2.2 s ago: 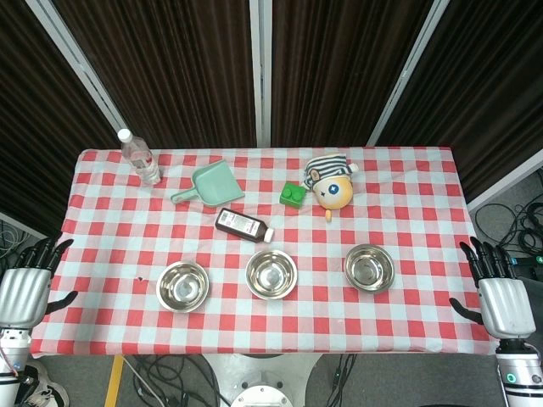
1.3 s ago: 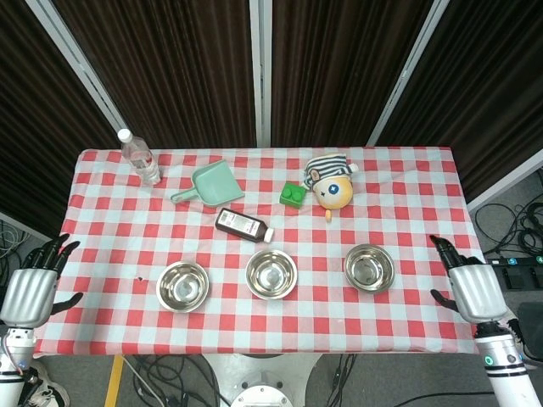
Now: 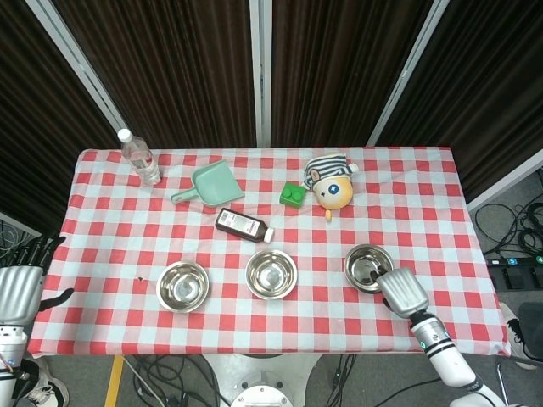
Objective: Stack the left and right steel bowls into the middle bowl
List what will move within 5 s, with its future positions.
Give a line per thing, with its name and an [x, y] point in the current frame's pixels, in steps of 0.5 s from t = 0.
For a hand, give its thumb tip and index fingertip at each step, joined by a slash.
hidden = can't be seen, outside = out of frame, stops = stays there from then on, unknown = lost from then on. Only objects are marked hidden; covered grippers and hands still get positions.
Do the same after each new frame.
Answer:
steel bowl: [369, 268] [369, 268] [366, 264] [366, 261] [366, 256] [341, 244] [296, 256] [274, 268] [267, 272] stops
left robot hand: [73, 290]/[65, 238] [63, 288]/[53, 237] [62, 289]/[52, 237] [62, 289]/[51, 237] [61, 288]/[50, 236] [56, 288]/[43, 236] [51, 290]/[37, 238] [47, 291]/[33, 239] [48, 291]/[34, 240] [63, 293]/[55, 242] [93, 300]/[96, 250]
right robot hand: [384, 300]/[372, 273] [374, 295]/[364, 271] [370, 289]/[360, 270] [371, 283]/[364, 266] [371, 273]/[364, 258] [347, 261]/[338, 246] [300, 274]/[291, 261] [281, 285]/[270, 271] [283, 284]/[270, 268] [344, 278]/[332, 245] [419, 275]/[410, 222]

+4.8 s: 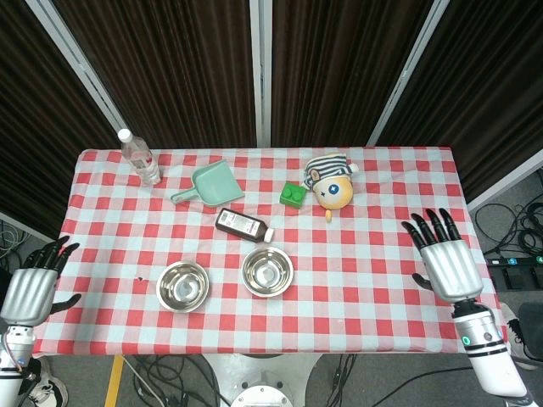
steel bowl: [182, 287] [182, 287] [182, 287] [182, 287] [182, 287] [182, 287] [183, 287] [178, 283] [221, 269] [255, 270] [263, 268]
left robot hand: [81, 295]/[79, 244] [119, 311]/[129, 262] [150, 316]/[168, 273] [156, 326]/[174, 293] [165, 313]/[180, 292] [171, 308]/[182, 291] [174, 307]/[182, 293] [176, 304]/[182, 291] [217, 289]/[225, 276] [251, 290]/[261, 275] [253, 282]/[264, 268]
right robot hand: [413, 275]/[402, 223] [431, 277]/[425, 221] [445, 269]/[446, 211] [445, 270]/[448, 212] [448, 270]/[451, 213] [451, 269]/[454, 212] [453, 269]/[457, 211] [455, 266]/[460, 209] [470, 258]/[486, 198] [481, 252]/[504, 192] [485, 249]/[511, 188]

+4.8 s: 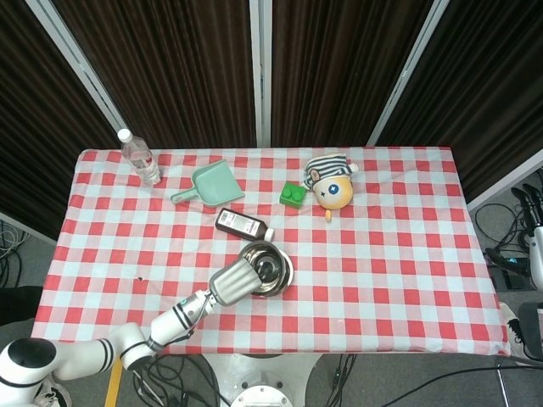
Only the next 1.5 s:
left robot hand: [258, 287]/[268, 272] [246, 276]/[257, 261] [215, 262]/[224, 242] [126, 237]/[132, 200]
right robot hand: [485, 249]/[512, 188] [483, 248]/[509, 188] [476, 252]/[497, 192] [451, 270]/[456, 212]

